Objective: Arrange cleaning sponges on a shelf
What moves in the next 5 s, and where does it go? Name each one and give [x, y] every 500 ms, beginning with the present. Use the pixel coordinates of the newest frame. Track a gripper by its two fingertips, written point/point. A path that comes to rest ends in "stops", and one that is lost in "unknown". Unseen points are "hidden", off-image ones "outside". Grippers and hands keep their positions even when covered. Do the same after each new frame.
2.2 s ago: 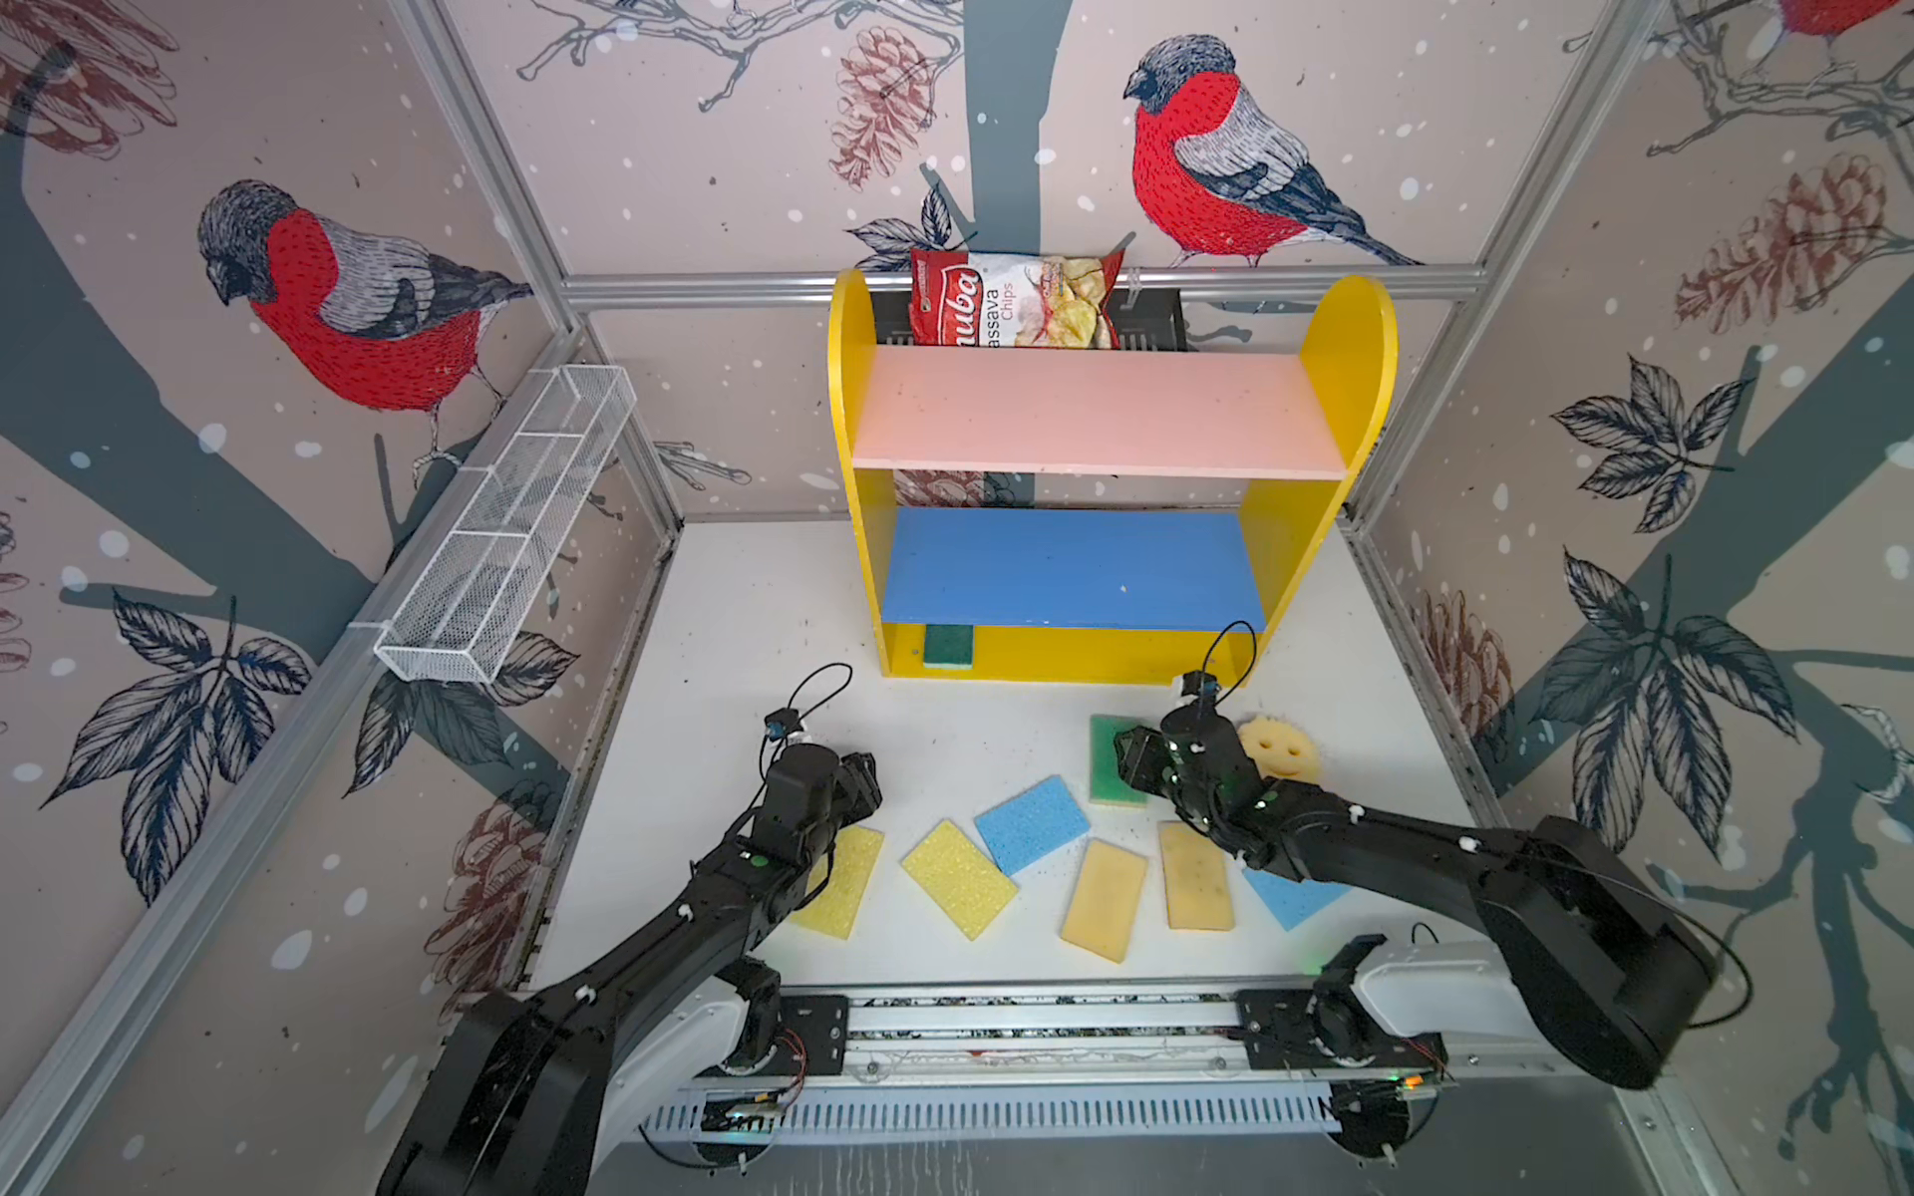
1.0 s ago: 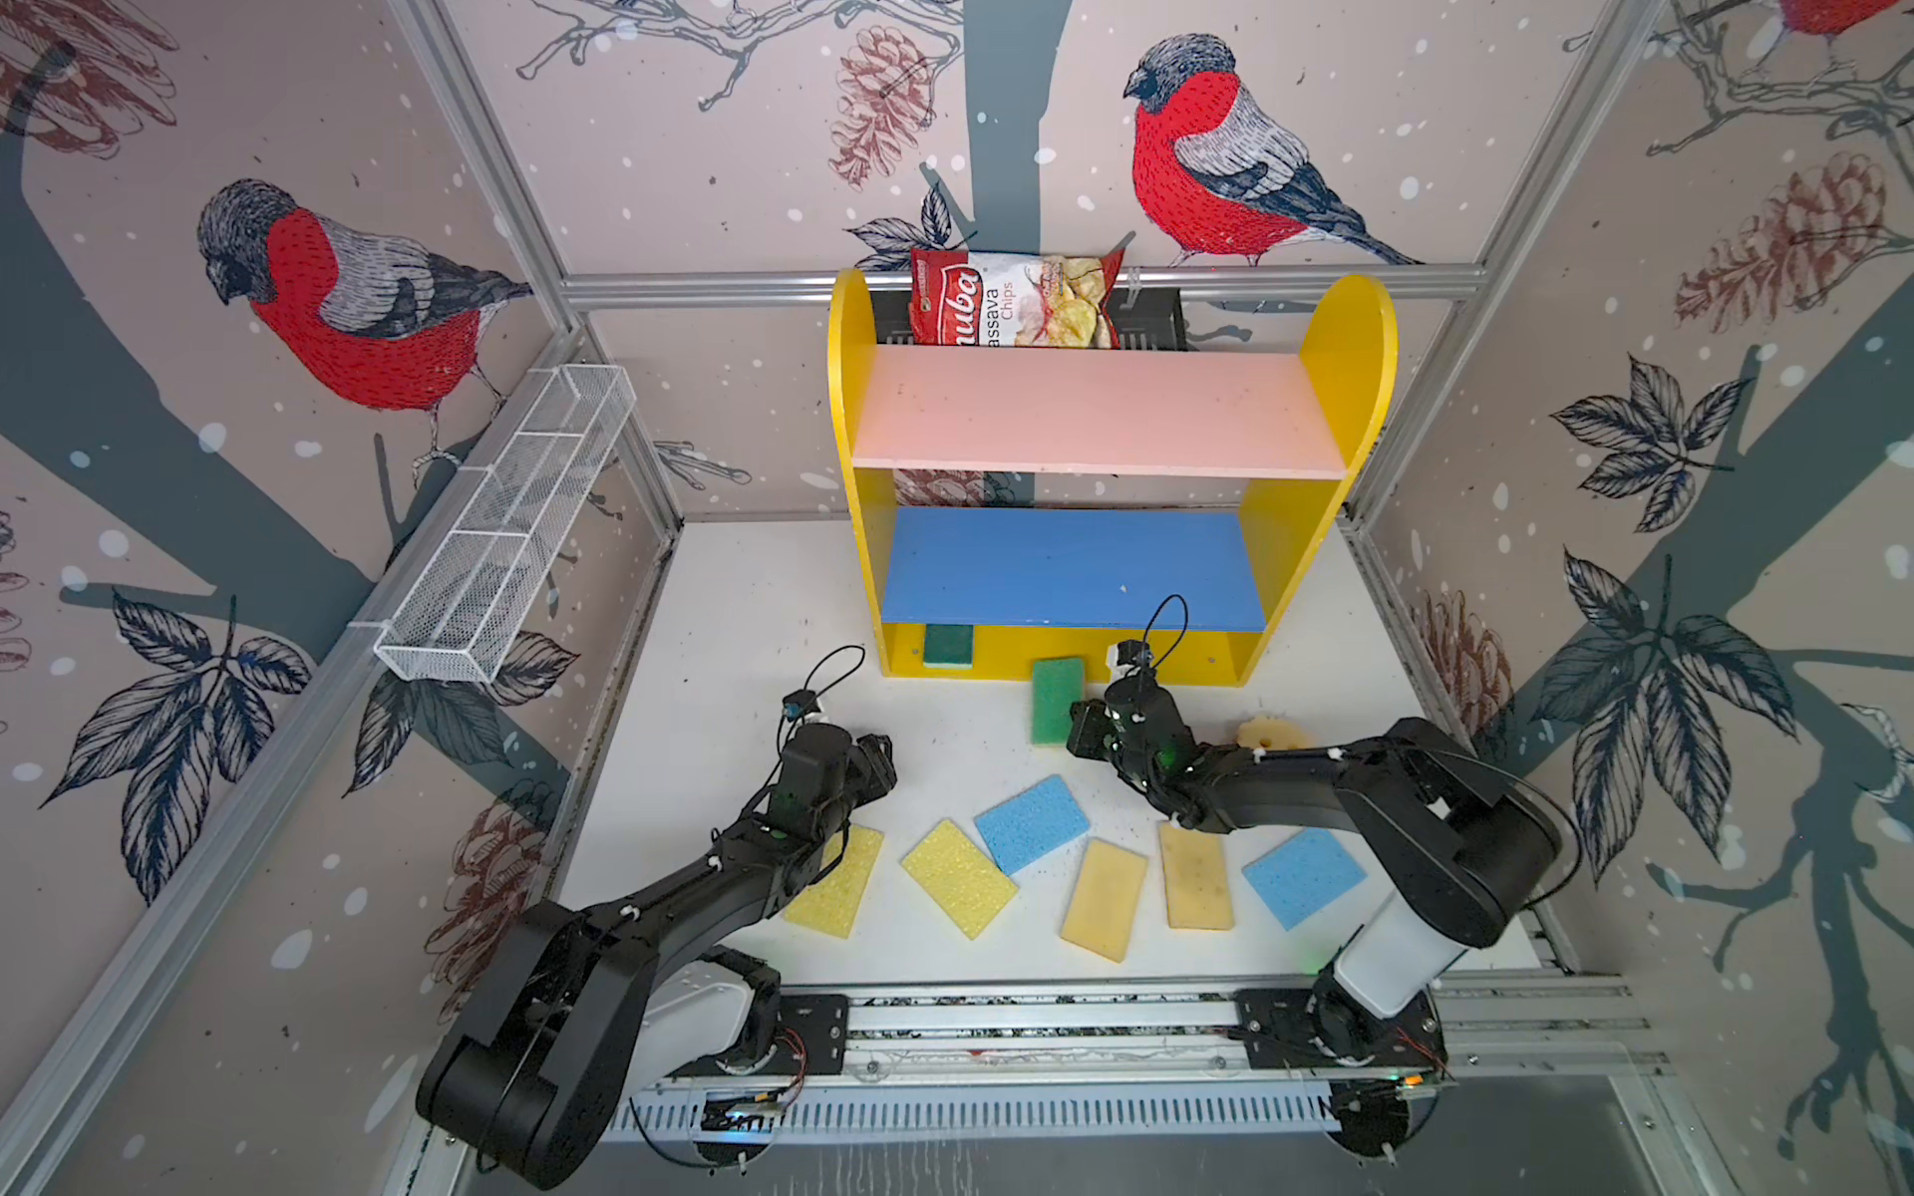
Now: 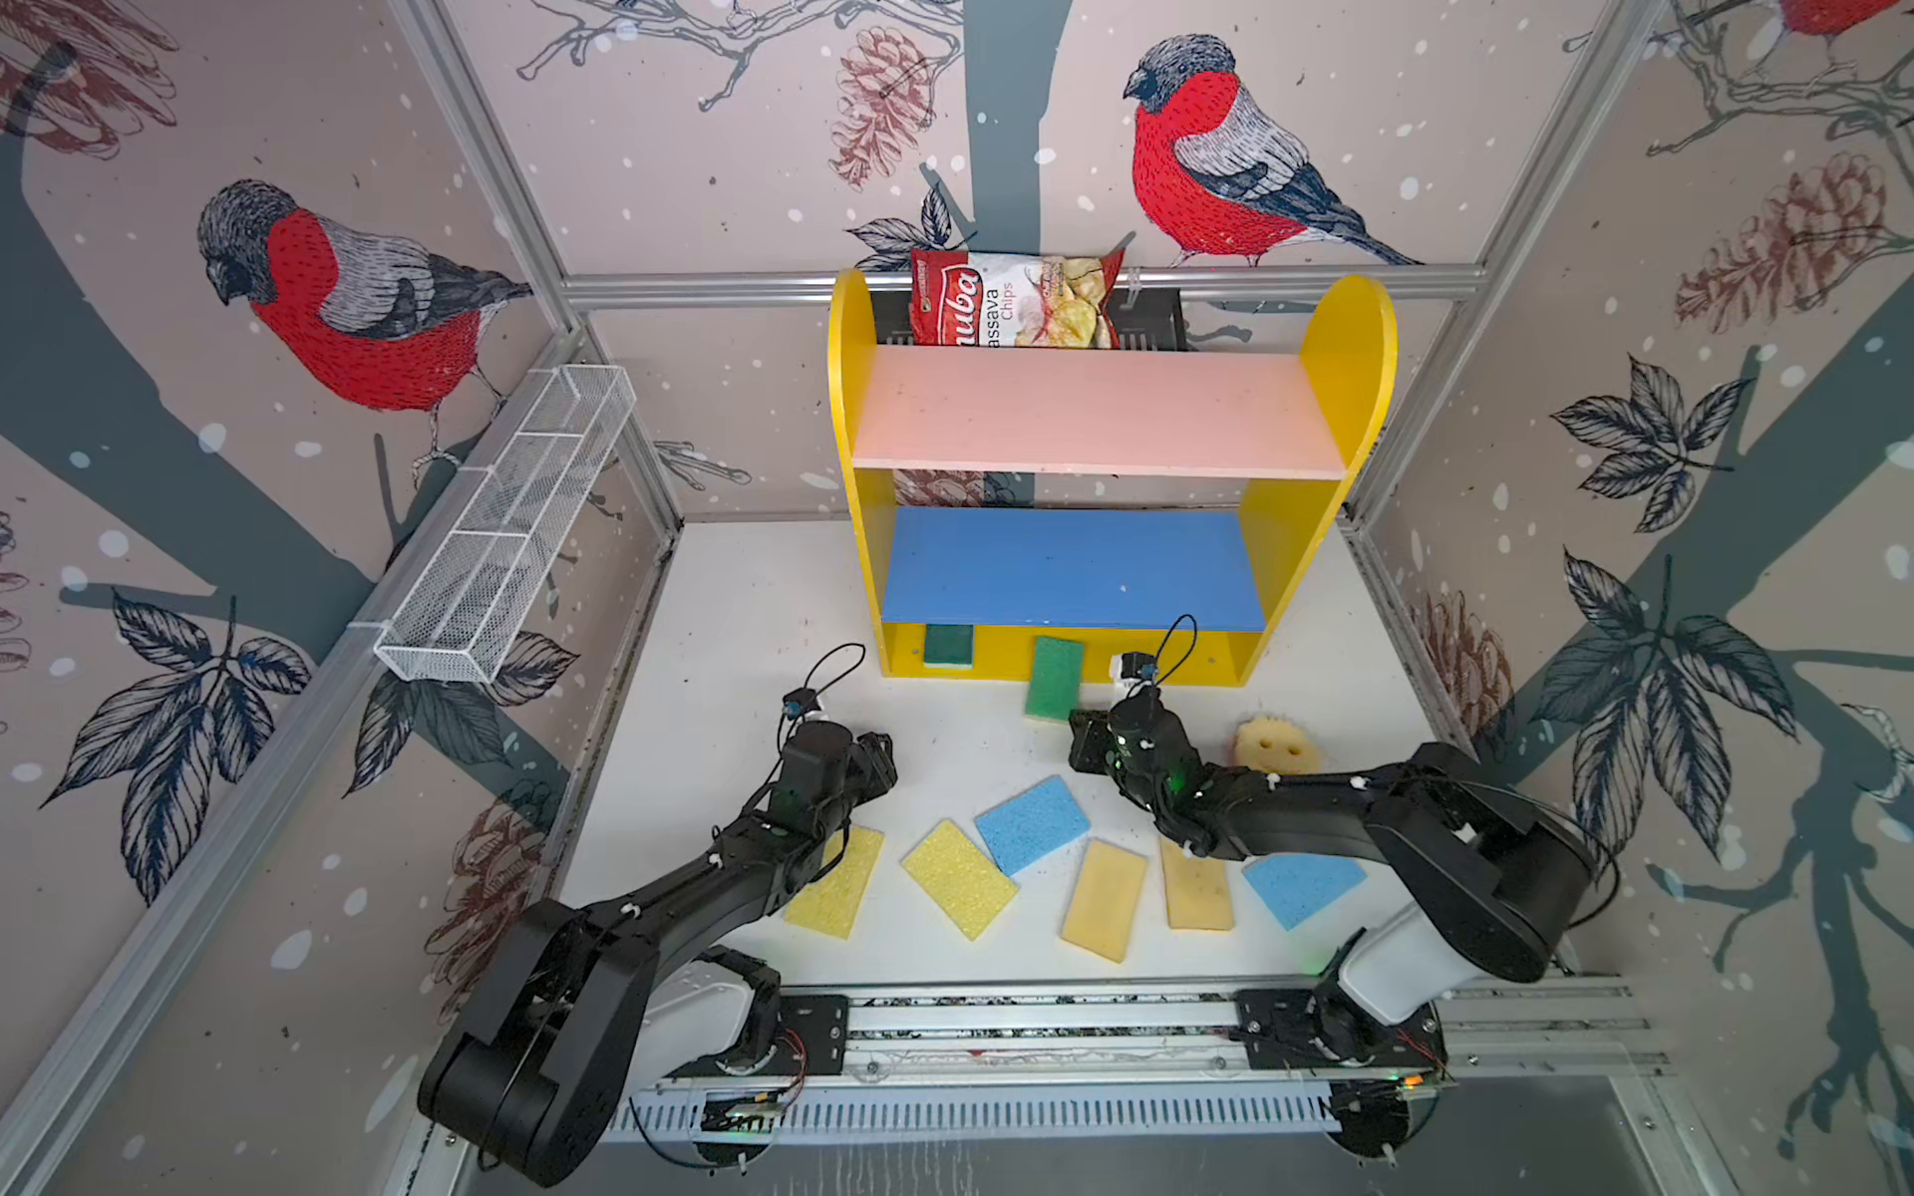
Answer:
green sponge: [1053, 676] [1051, 671] [1050, 667] [1037, 659] [1033, 653] [1030, 645] stops
robot's right gripper: [1071, 715]/[1077, 716] [1068, 742]/[1069, 742] [1056, 717]/[1057, 718] [1060, 700]/[1061, 701] [1040, 708]/[1041, 709] [1027, 690]/[1028, 690] stops

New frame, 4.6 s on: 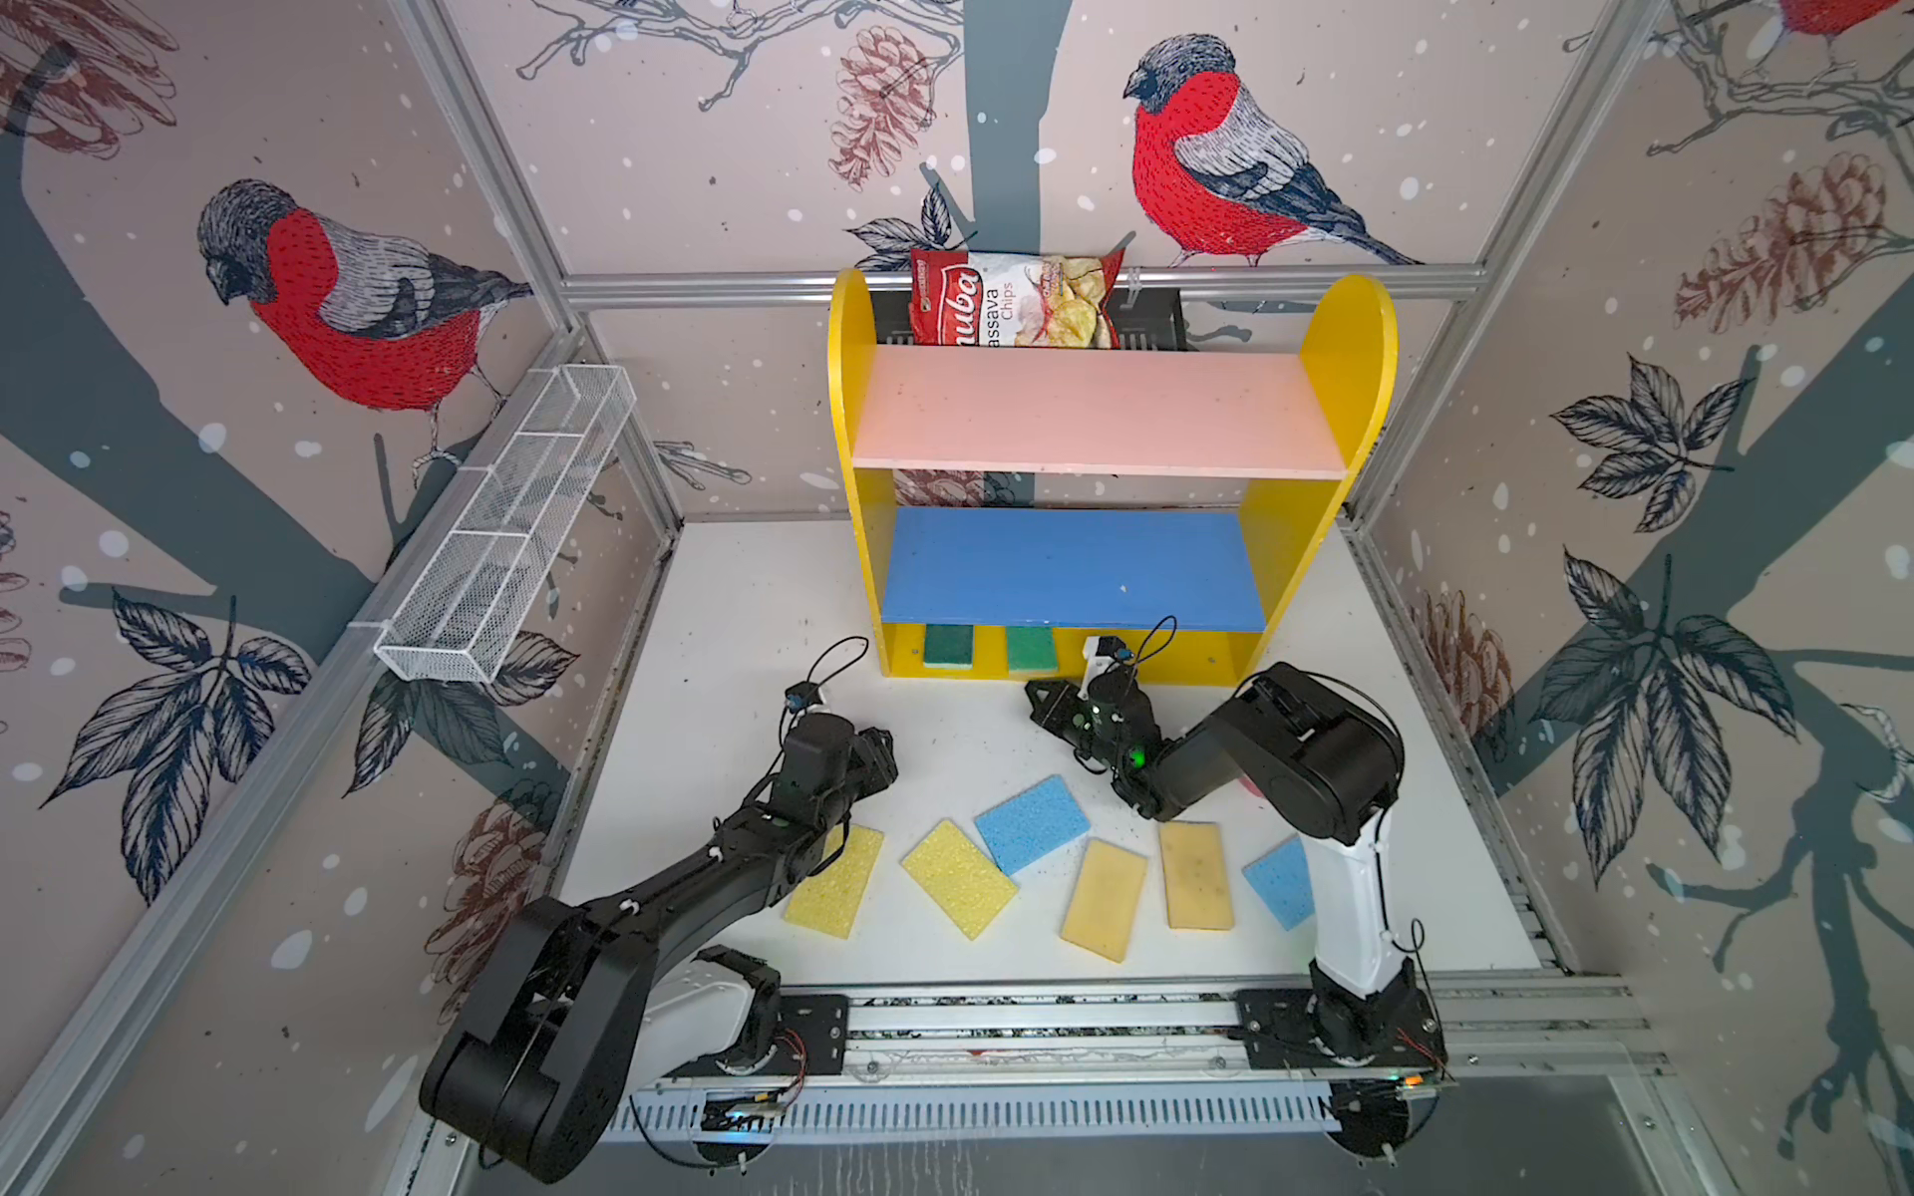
robot's right gripper: [1029, 687]/[1030, 688] [1027, 684]/[1029, 685] [1027, 694]/[1028, 695] [1027, 686]/[1028, 687] [1023, 675]/[1025, 676] [1017, 666]/[1019, 668] [1033, 700]/[1036, 702] [1074, 691]/[1081, 696] [1058, 665]/[1065, 671] [1048, 652]/[1055, 659] [1047, 654]/[1048, 655]

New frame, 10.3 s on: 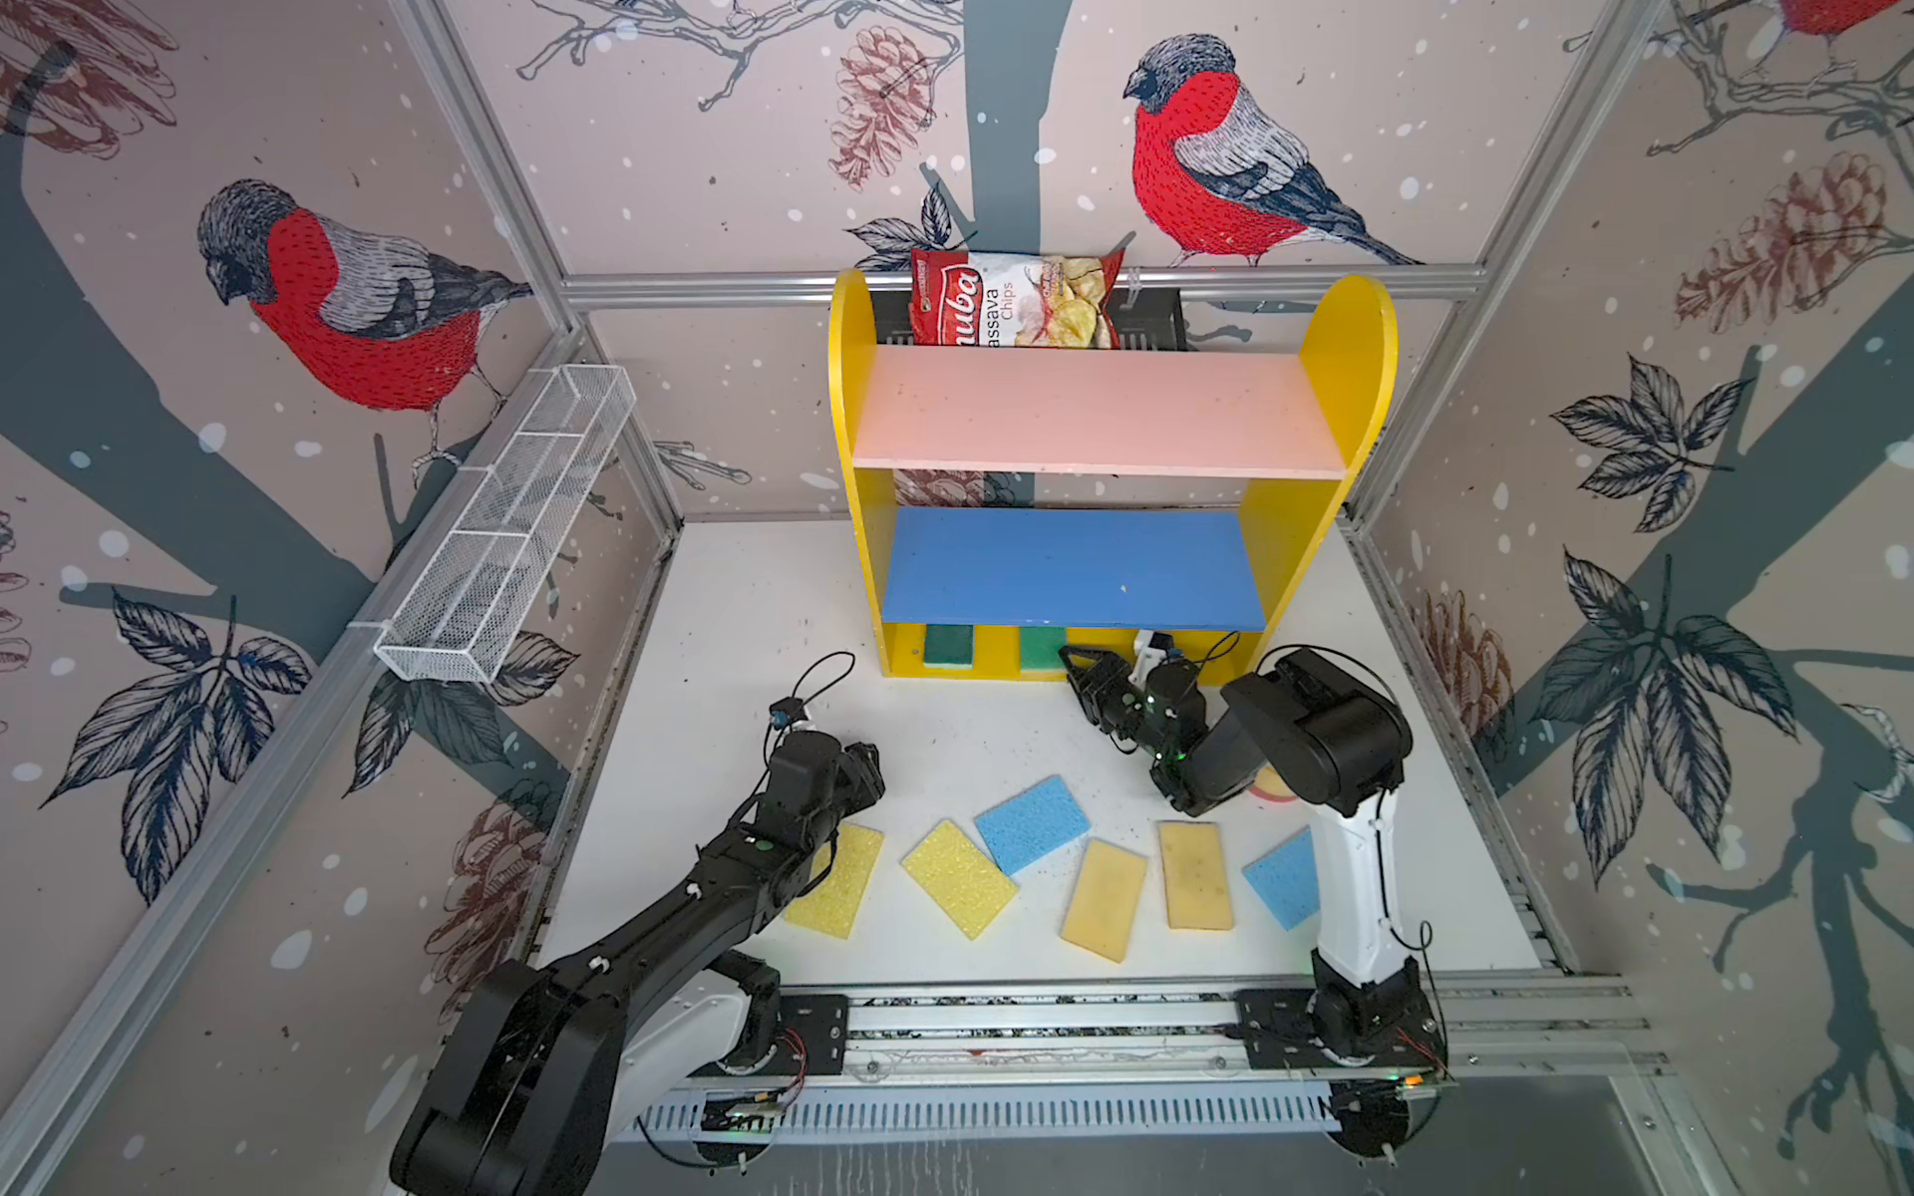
robot's left gripper: [836, 766]/[875, 749] [837, 767]/[875, 750] [838, 766]/[877, 750] [838, 769]/[877, 752] [838, 769]/[876, 753] [838, 771]/[877, 754] [840, 767]/[878, 750] [841, 762]/[879, 746] [844, 756]/[882, 740] [841, 748]/[881, 736] [886, 755]/[925, 750]
robot's right gripper: [1062, 651]/[1069, 670] [1051, 644]/[1066, 662] [1027, 633]/[1050, 658] [1032, 652]/[1052, 672] [1065, 671]/[1072, 677] [1094, 697]/[1095, 698] [1086, 673]/[1087, 673] [1096, 659]/[1097, 659] [1074, 715]/[1078, 718] [1066, 743]/[1094, 750] [1050, 782]/[1072, 780]

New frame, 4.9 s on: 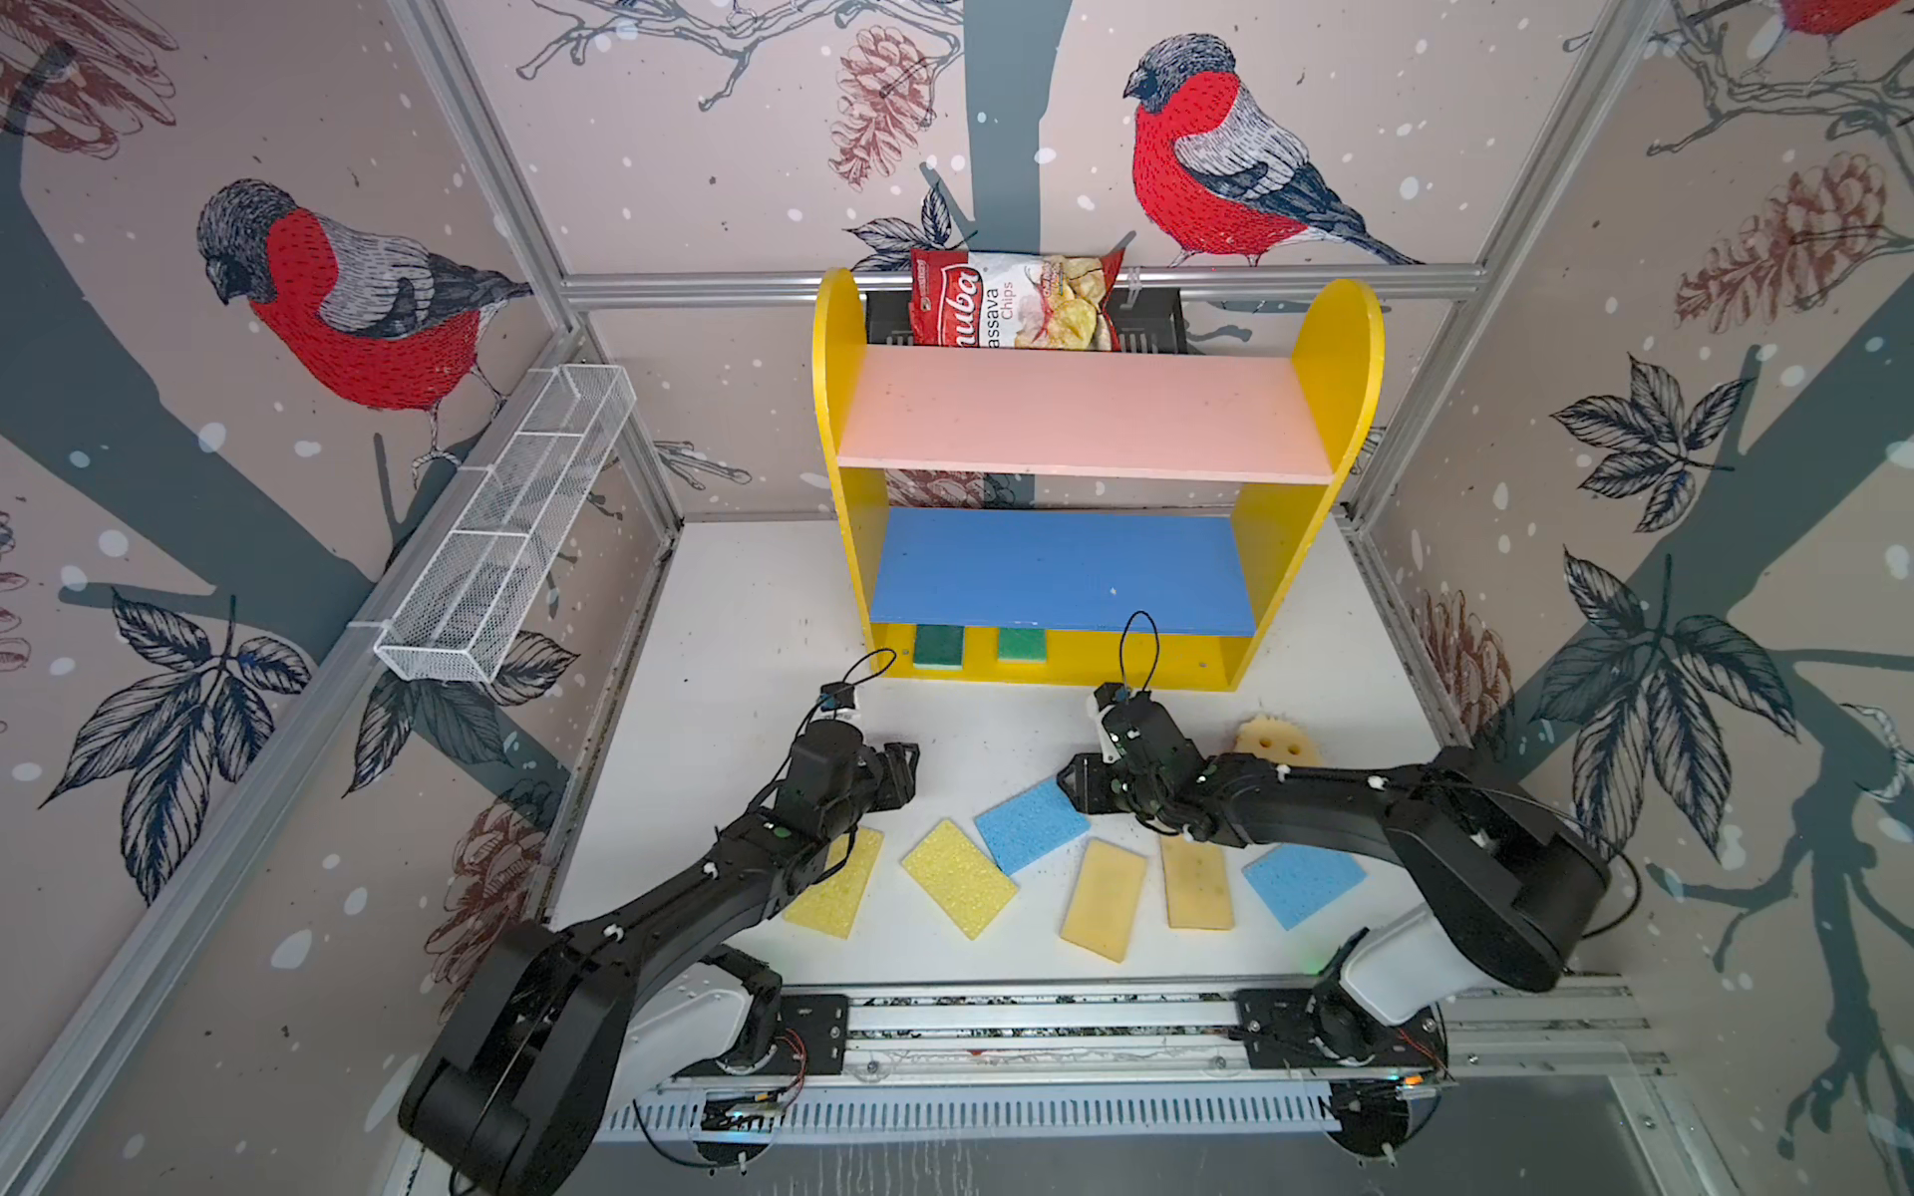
blue sponge: [1032, 822] [1011, 807] [1002, 784] [999, 768] [1006, 765] [1020, 759] [1029, 760] [1035, 766] [1050, 758] [1095, 717] [1123, 678]
robot's left gripper: [879, 754]/[917, 749] [911, 755]/[948, 752] [935, 761]/[972, 760] [943, 768]/[979, 767] [961, 777]/[997, 778] [995, 776]/[1030, 778] [933, 742]/[972, 739] [866, 739]/[909, 730] [855, 749]/[899, 739] stops
robot's right gripper: [1057, 779]/[1082, 779] [1025, 766]/[1031, 765] [1013, 708]/[1041, 698] [1064, 737]/[1096, 738] [1033, 771]/[1060, 778] [1047, 762]/[1072, 776] [1031, 761]/[1047, 767] [1048, 760]/[1069, 767] [1046, 782]/[1060, 785] [1100, 738]/[1106, 740] [1145, 690]/[1151, 692]

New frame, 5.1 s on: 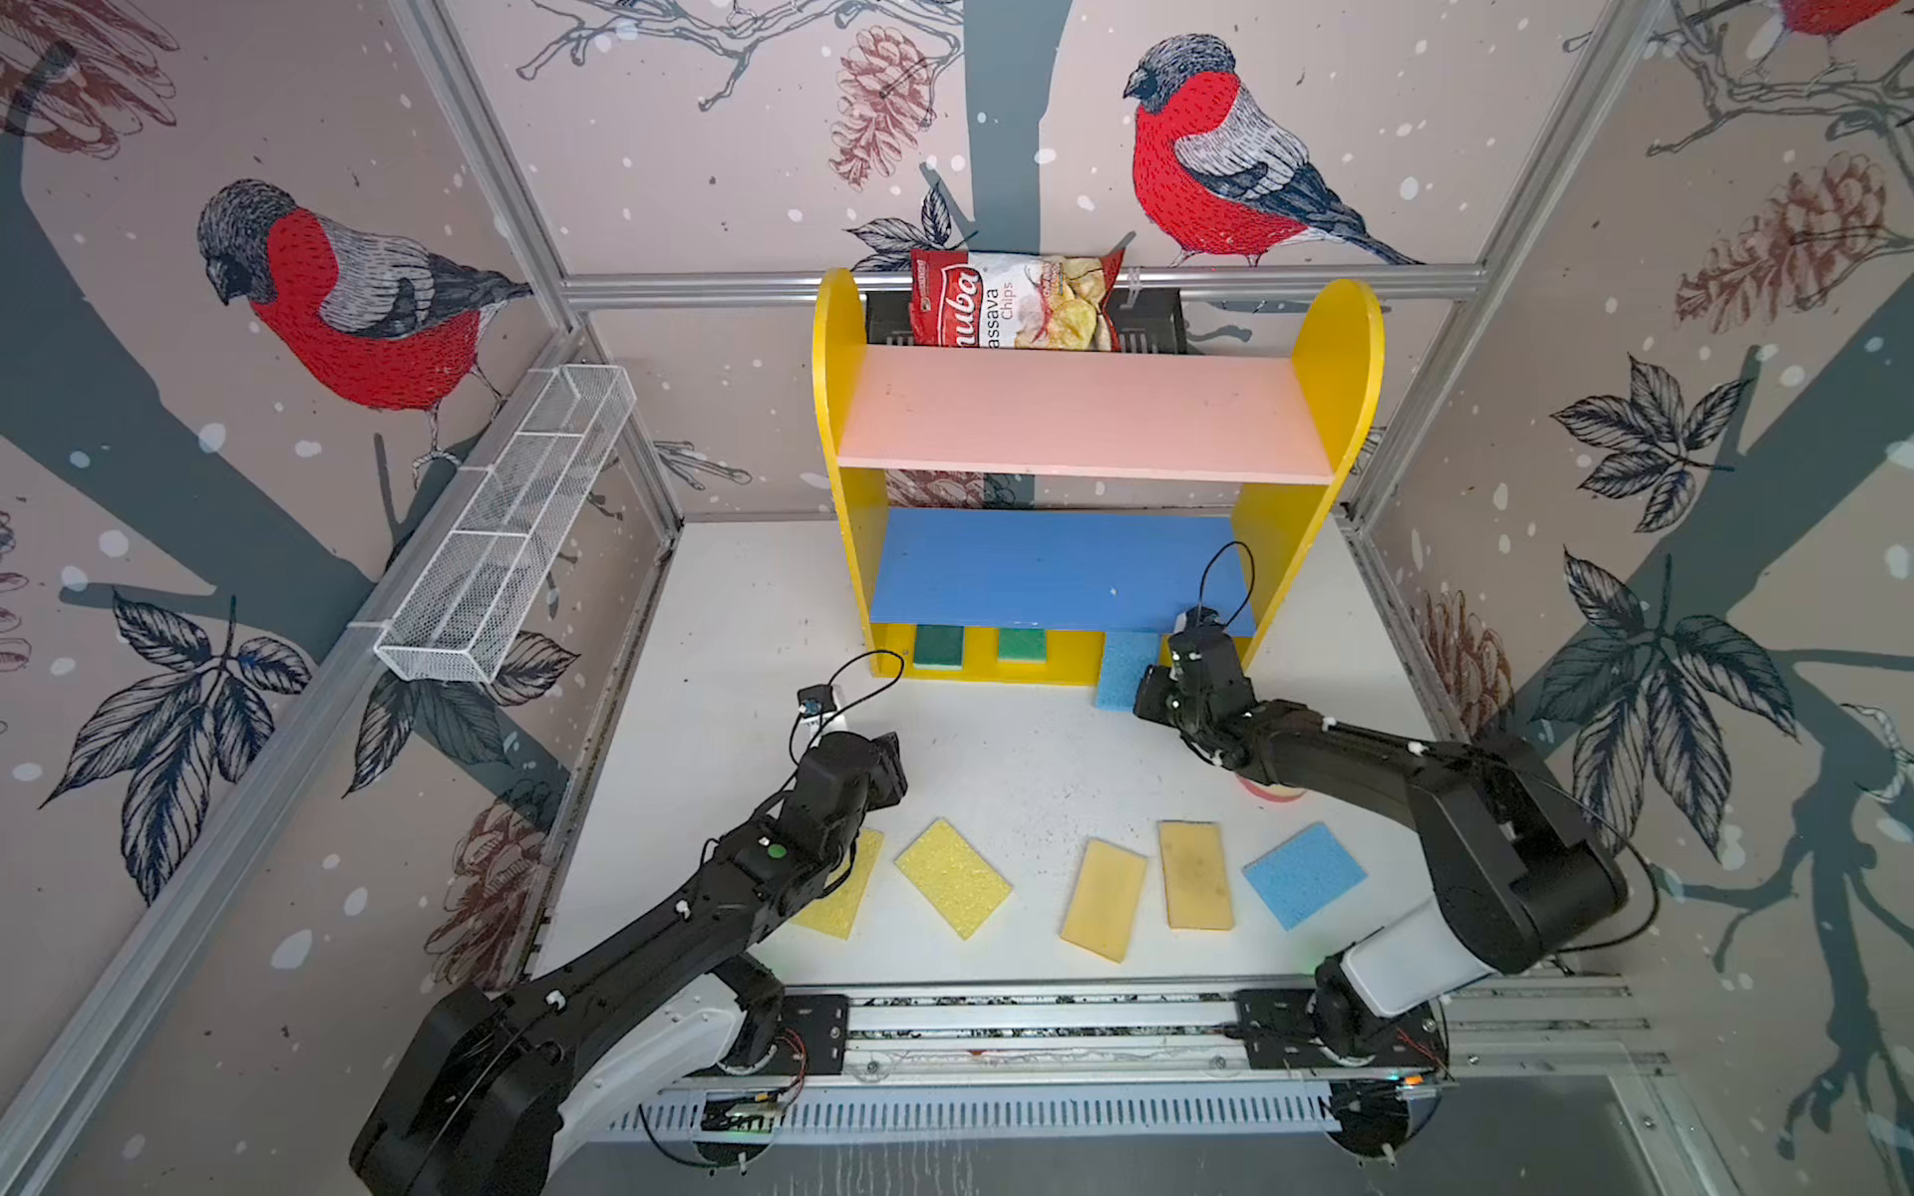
blue sponge: [1128, 670] [1121, 654] [1120, 652] [1120, 652] [1119, 652] [1112, 654] [1097, 658] stops
robot's right gripper: [1143, 682]/[1149, 684] [1131, 654]/[1147, 658] [1130, 674]/[1157, 683] [1132, 704]/[1158, 716] [1128, 694]/[1143, 706] [1135, 696]/[1139, 700] [1125, 694]/[1132, 699] [1106, 711]/[1107, 712] [1083, 697]/[1084, 698] [1074, 694]/[1074, 695] [1067, 699]/[1067, 700]

